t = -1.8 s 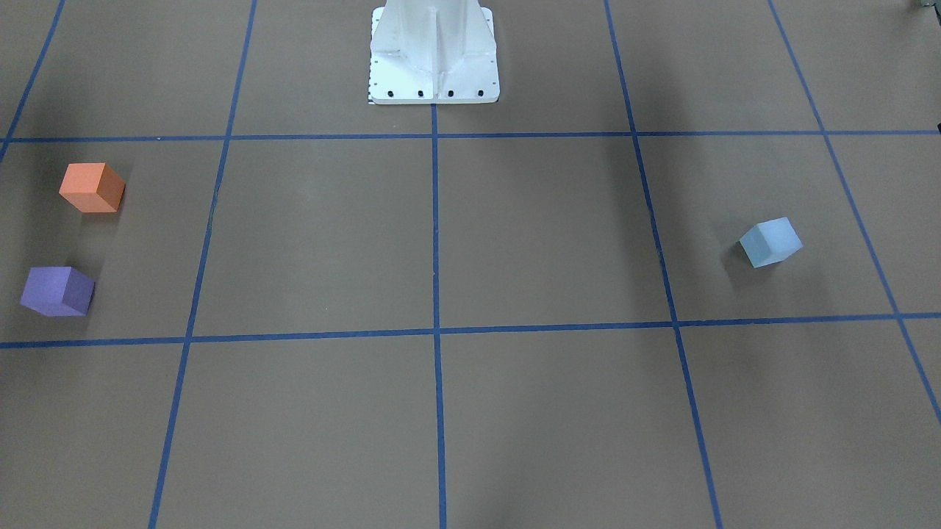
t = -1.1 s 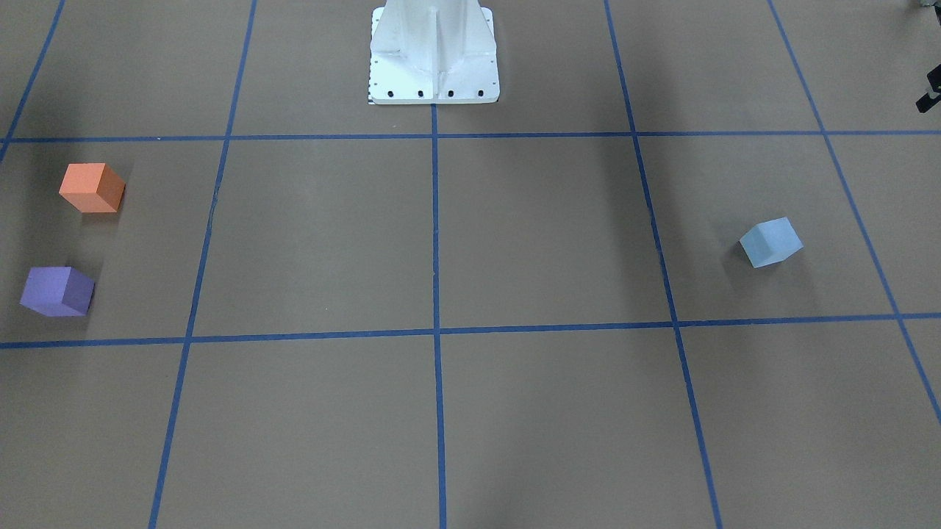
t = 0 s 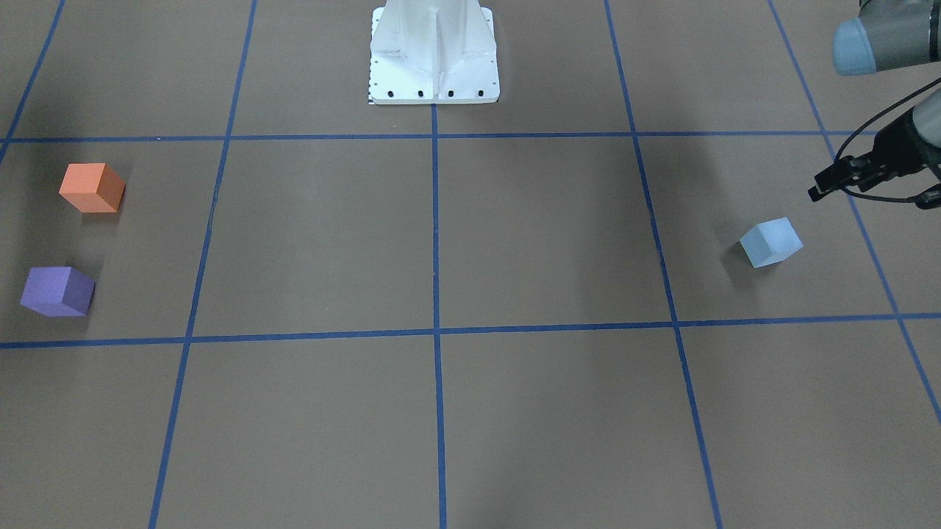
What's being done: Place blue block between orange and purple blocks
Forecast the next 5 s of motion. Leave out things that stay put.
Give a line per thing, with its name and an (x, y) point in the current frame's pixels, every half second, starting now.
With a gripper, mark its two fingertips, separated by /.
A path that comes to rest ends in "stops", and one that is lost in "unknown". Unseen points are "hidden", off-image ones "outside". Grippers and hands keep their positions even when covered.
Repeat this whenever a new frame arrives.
light blue block: (770, 242) (774, 243) (777, 244) (785, 257) (789, 263) (790, 265) (791, 266) (792, 266) (793, 266) (789, 264) (765, 253)
robot's left gripper: (856, 189)/(810, 198) (812, 211)/(770, 223) (788, 230)/(746, 242) (792, 236)/(748, 246) (799, 238)/(754, 245) (819, 248)/(771, 250) (814, 277)/(763, 273) (821, 283)/(779, 279) (827, 280)/(775, 276) (827, 277)/(779, 274) (791, 266)/(759, 264)

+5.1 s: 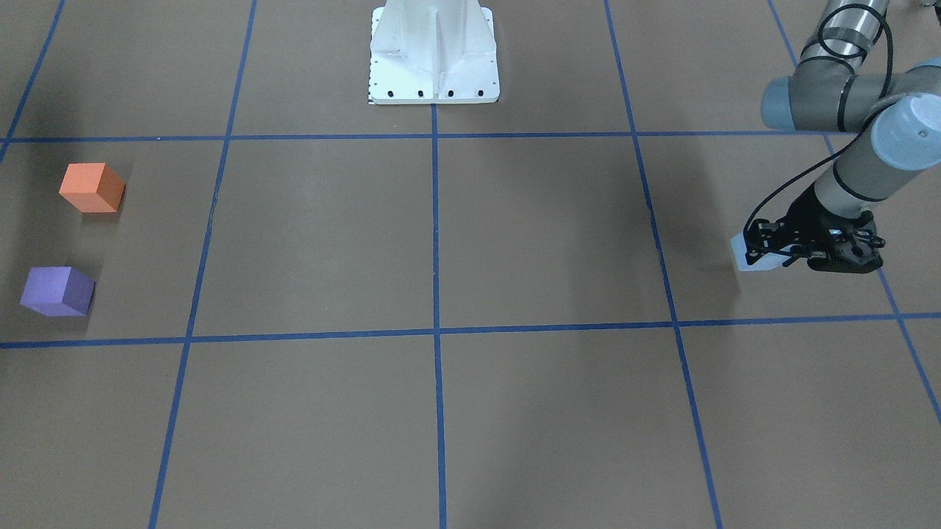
light blue block: (760, 251) (598, 240) (435, 229) (346, 216) (336, 211) (341, 218) stops
robot's left gripper: (778, 263)/(746, 261) (612, 240)/(580, 240) (431, 244)/(400, 246) (352, 218)/(323, 219) (350, 217)/(321, 218) (350, 209)/(299, 209) (387, 219)/(328, 220) (534, 222)/(475, 220) (561, 215)/(503, 212) stops
robot's right gripper: outside outside outside outside outside (72, 187)/(22, 206) (227, 209)/(178, 216) (358, 201)/(310, 205) (366, 212)/(316, 213) (365, 211)/(315, 216) (369, 220)/(320, 227)

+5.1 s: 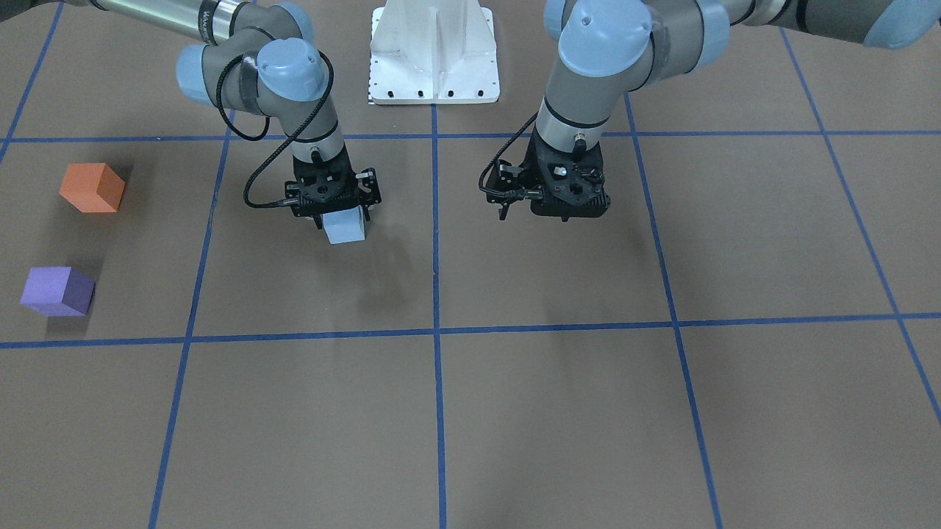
light blue block: (343, 219) (217, 214) (91, 208) (40, 212) (56, 225) (72, 237) stops
robot's left gripper: (560, 218)/(504, 216) (561, 218)/(504, 216) (556, 216)/(500, 216) (553, 215)/(496, 215) (550, 215)/(494, 215) (546, 213)/(490, 213) (544, 212)/(488, 211) (613, 192)/(554, 189) (831, 174)/(766, 162) outside outside
robot's right gripper: (370, 221)/(323, 229) (331, 217)/(298, 223) (107, 209)/(69, 212) (55, 205)/(20, 205) (72, 237)/(39, 236) (94, 242)/(62, 242) (102, 239)/(56, 240) (41, 203)/outside outside outside outside

